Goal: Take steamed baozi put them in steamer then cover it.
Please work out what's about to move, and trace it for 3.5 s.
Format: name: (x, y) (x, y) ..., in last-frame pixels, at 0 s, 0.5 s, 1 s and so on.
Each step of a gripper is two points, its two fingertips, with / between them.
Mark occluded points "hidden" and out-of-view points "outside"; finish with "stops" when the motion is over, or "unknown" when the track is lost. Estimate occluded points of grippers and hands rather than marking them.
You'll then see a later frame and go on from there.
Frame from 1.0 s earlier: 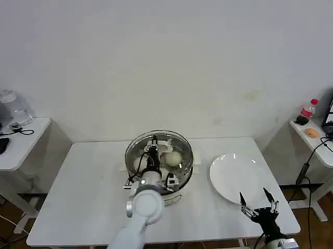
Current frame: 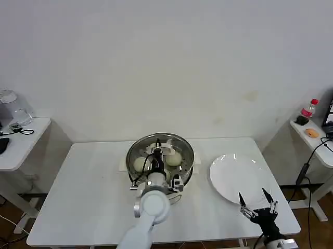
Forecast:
robot's left gripper: (162, 141)/(162, 141) (161, 143)/(161, 143) (159, 137)/(161, 150) (157, 139)/(160, 153) (147, 141)/(155, 156) (95, 165)/(119, 170) (68, 204)/(94, 201) (62, 213)/(88, 208)
robot's right gripper: (241, 190)/(261, 187) (241, 190)/(261, 187) (239, 190)/(259, 187) (237, 191)/(257, 188) (238, 194)/(257, 190) (230, 196)/(249, 191) (222, 198)/(241, 191) (218, 202)/(237, 195)

